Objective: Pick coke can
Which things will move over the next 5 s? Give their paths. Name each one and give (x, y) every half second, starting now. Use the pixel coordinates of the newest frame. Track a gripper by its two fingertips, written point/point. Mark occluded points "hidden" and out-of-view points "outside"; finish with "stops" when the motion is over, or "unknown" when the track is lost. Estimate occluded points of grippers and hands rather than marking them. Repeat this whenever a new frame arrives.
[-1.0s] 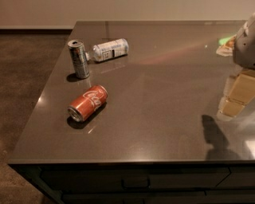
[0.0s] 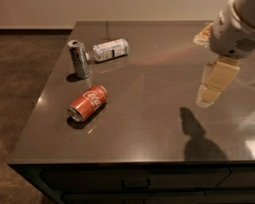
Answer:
robot gripper: (194, 41)/(202, 105) (179, 36)/(190, 99) (162, 35)/(179, 96) (143, 35)/(169, 96) (128, 39)/(160, 100) (117, 44)/(152, 102) (106, 48)/(145, 105) (92, 54)/(135, 106) (81, 60)/(126, 107) (74, 68)/(121, 110) (69, 75)/(116, 112)

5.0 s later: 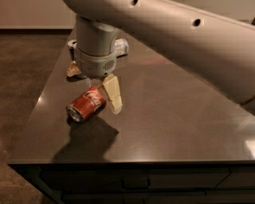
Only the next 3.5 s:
red coke can: (88, 103) (88, 103) (88, 103) (88, 103) (88, 102) (90, 98) (93, 86) (96, 75)
robot gripper: (69, 75)/(116, 112) (67, 78)/(114, 113) (66, 82)/(112, 114) (67, 86)/(109, 115) (75, 92)/(102, 110) (82, 91)/(98, 103) (86, 79)/(103, 91) (90, 67)/(107, 80)

